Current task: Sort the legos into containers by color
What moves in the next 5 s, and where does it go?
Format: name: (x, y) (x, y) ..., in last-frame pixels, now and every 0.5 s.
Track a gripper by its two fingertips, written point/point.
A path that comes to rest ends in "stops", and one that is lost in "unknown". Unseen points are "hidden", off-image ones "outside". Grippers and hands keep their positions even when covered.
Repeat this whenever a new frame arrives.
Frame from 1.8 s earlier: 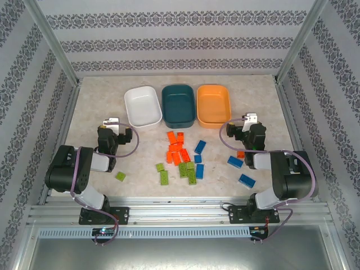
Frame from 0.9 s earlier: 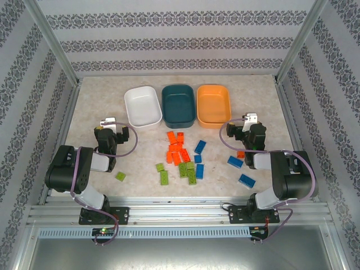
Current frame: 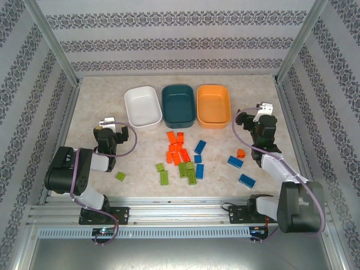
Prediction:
small rounded orange lego: (241, 154) (241, 154) (241, 154) (241, 154) (241, 154) (241, 154) (241, 154) (241, 154) (239, 148) (234, 130) (218, 118)
robot's left gripper: (102, 127)/(121, 125) (96, 101)/(118, 98) (113, 116)/(132, 113) (124, 135)/(141, 130) (128, 137)/(144, 133) stops
robot's right gripper: (242, 110)/(262, 114) (239, 112)/(256, 119) (238, 124)/(256, 133) (236, 140)/(251, 147) (235, 149)/(248, 154) (235, 151)/(245, 155) (235, 151)/(245, 155) (237, 152)/(243, 154) (236, 145)/(241, 147) (231, 127)/(236, 129) (216, 116)/(220, 118)

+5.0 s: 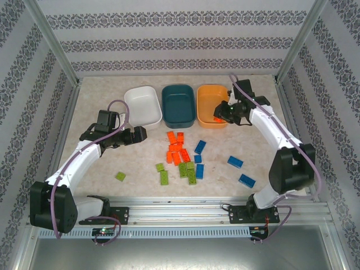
small rounded orange lego: (218, 118) (209, 106) (208, 105) (206, 106) (204, 106) (202, 106) (202, 106) (202, 106) (202, 106) (202, 106) hidden
robot's left gripper: (128, 139)/(145, 135) (129, 140)/(146, 136) (130, 140)/(146, 136) (130, 141)/(146, 137) (130, 141)/(147, 137) (133, 140)/(148, 136) (147, 147)/(162, 148) (146, 149)/(162, 152) (145, 148)/(161, 152) (145, 148)/(161, 151) (128, 138)/(147, 141)
robot's right gripper: (216, 115)/(220, 117) (206, 103)/(211, 104) (206, 104)/(210, 104) (204, 101)/(209, 101) (203, 100)/(211, 101) (221, 108)/(233, 111) (226, 152)/(244, 158) (227, 156)/(244, 164) (227, 159)/(242, 166) (230, 160)/(241, 165) (216, 124)/(227, 129)

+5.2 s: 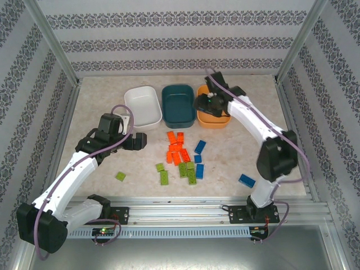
long blue lego brick: (247, 181) hidden hidden (247, 181) (247, 181) (247, 181) (241, 172) (231, 157) (222, 143) (209, 129) (193, 115)
robot's left gripper: (124, 136)/(143, 138) (121, 136)/(141, 137) (121, 137)/(140, 137) (121, 137)/(140, 137) (131, 138)/(148, 138) (136, 140)/(152, 141) (136, 140)/(152, 141) (135, 139)/(151, 141) (134, 140)/(151, 141) stops
robot's right gripper: (198, 107)/(209, 111) (174, 100)/(184, 101) (172, 101)/(186, 103) (176, 90)/(191, 93) (227, 146)/(245, 154) (237, 164)/(254, 177) (239, 170)/(254, 185) (240, 173)/(251, 183) (224, 153)/(233, 162) (193, 102)/(203, 110) (172, 90)/(181, 97)

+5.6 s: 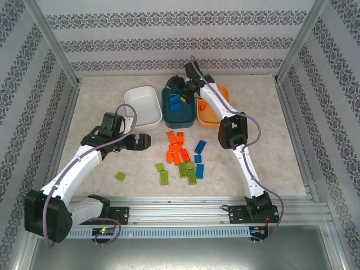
small green lego brick: (120, 176) (120, 176) hidden hidden hidden (118, 177) (119, 168) hidden hidden hidden (146, 105)
robot's left gripper: (131, 140)/(149, 141) (110, 149)/(129, 139) (107, 173)/(121, 158) (114, 189)/(124, 175) (117, 187)/(125, 174) (116, 183)/(120, 178) (119, 160)/(122, 157) (135, 107)/(139, 106) (144, 102)/(148, 102) (143, 102)/(148, 102) (137, 101)/(147, 100)
robot's right gripper: (169, 87)/(181, 98) (164, 90)/(180, 98) (176, 132)/(193, 136) (176, 133)/(191, 136) (175, 133)/(190, 136) (176, 142)/(191, 145) (186, 151)/(202, 153) (191, 161)/(207, 162) (200, 167)/(218, 168) (204, 170)/(222, 172) (203, 162)/(221, 165)

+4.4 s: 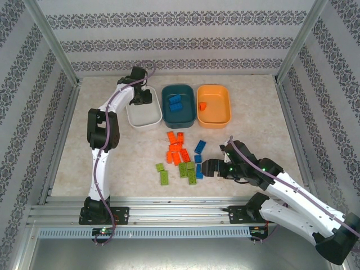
long blue lego brick: (200, 147) (200, 147) (200, 147) (200, 147) (200, 147) (201, 145) (189, 112) (185, 100) stops
robot's left gripper: (144, 102)/(148, 101) (139, 104)/(148, 102) (134, 121)/(147, 119) (134, 147)/(147, 144) (134, 149)/(147, 146) (133, 148)/(147, 145) (135, 149)/(148, 146) (133, 150)/(146, 147) (133, 152)/(146, 149) (135, 152)/(148, 149) (138, 161)/(150, 158)
robot's right gripper: (204, 169)/(221, 171) (204, 166)/(222, 169) (193, 147)/(209, 151) (195, 145)/(208, 148) (197, 144)/(204, 146) (198, 141)/(203, 142) (186, 103)/(191, 103) (179, 97)/(184, 97) (182, 94)/(191, 94) (170, 94)/(185, 90) (195, 146)/(211, 144)

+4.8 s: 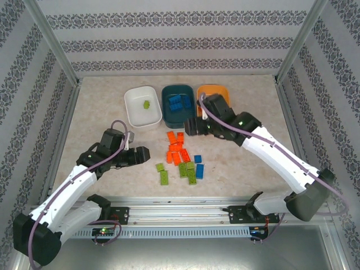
small square blue lego brick: (197, 159) hidden hidden hidden (201, 159) hidden hidden hidden (175, 118) stops
robot's left gripper: (137, 158)/(149, 155) (141, 161)/(153, 157) (142, 160)/(154, 156) (143, 158)/(155, 153) (142, 158)/(156, 154) (143, 158)/(156, 154) (144, 158)/(157, 154) (144, 158)/(158, 154) (143, 158)/(157, 154) (142, 158)/(156, 153) (142, 161)/(156, 155)
robot's right gripper: (188, 125)/(205, 123) (200, 161)/(215, 160) (194, 162)/(205, 162) (195, 160)/(205, 160) (196, 159)/(204, 159) (197, 153)/(202, 153) (186, 112)/(192, 113) (176, 99)/(181, 100) (174, 101)/(183, 103) (179, 112)/(192, 112) (180, 158)/(192, 155)

